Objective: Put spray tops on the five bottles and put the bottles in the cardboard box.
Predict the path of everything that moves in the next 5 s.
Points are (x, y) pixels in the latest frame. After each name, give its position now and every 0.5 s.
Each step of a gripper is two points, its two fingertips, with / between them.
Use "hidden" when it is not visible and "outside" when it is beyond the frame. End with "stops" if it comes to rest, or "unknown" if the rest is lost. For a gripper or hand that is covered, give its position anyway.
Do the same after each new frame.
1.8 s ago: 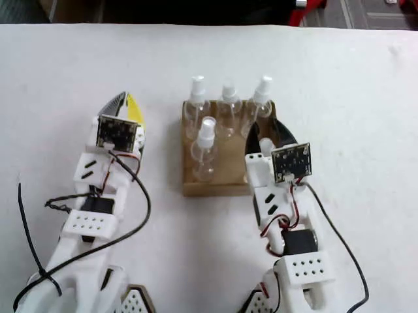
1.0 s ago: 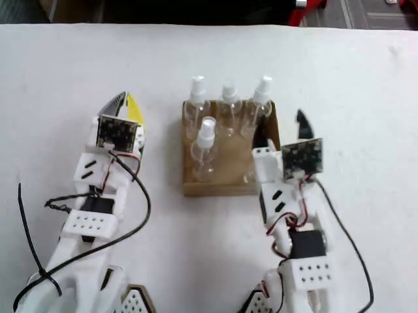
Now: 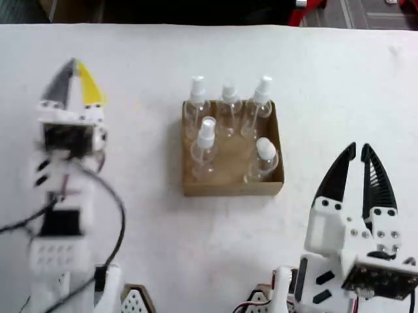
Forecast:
left gripper: (73, 58)/(78, 60) (82, 97)/(87, 99) (91, 136)/(95, 137) (101, 170)/(105, 172) (107, 194)/(111, 195) (108, 206)/(112, 208) (109, 210)/(113, 211) stops
right gripper: (354, 142)/(366, 143) (330, 150)/(340, 150) (306, 157)/(314, 157) (291, 166)/(299, 166) (295, 179)/(301, 181) (296, 200)/(301, 202) (289, 215)/(294, 217) stops

